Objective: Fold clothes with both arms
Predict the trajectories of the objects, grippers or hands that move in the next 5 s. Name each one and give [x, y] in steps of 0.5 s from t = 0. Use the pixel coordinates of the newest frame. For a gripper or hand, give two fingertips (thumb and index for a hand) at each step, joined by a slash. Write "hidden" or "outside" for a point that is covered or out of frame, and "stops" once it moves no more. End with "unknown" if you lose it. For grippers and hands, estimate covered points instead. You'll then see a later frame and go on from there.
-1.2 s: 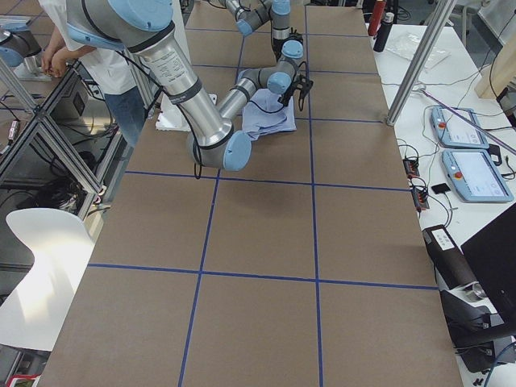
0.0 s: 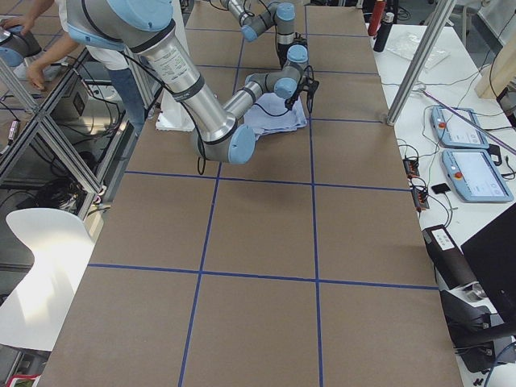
human hand on the right: [47, 79]/[42, 89] [41, 80]/[36, 88] [35, 80]/[30, 87] [31, 82]/[28, 88] [28, 84]/[30, 91] outside outside outside outside outside outside
robot's left gripper: [284, 75]/[287, 81] [293, 60]/[297, 68] [298, 45]/[300, 54] [299, 43]/[301, 52] [303, 38]/[305, 47] [314, 15]/[312, 25] outside outside outside outside outside
robot's right gripper: [295, 100]/[290, 109] [287, 91]/[284, 106] [285, 91]/[286, 104] [294, 97]/[298, 109] [308, 94]/[311, 106] [323, 110]/[329, 124] [324, 152]/[336, 169] [316, 184]/[325, 205] [305, 222]/[312, 246] [295, 239]/[300, 264] [296, 231]/[295, 257]

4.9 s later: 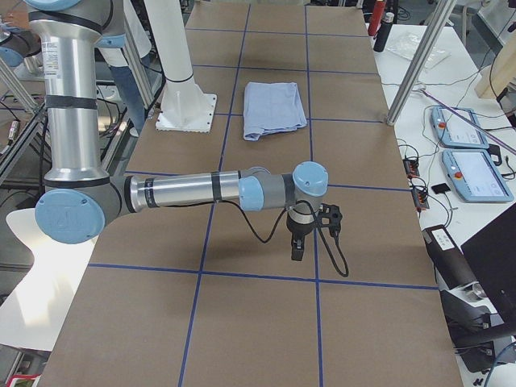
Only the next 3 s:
robot's right gripper: [296, 232]/[295, 257] [296, 231]/[293, 256] [293, 240]/[289, 266] [289, 254]/[285, 283] stops

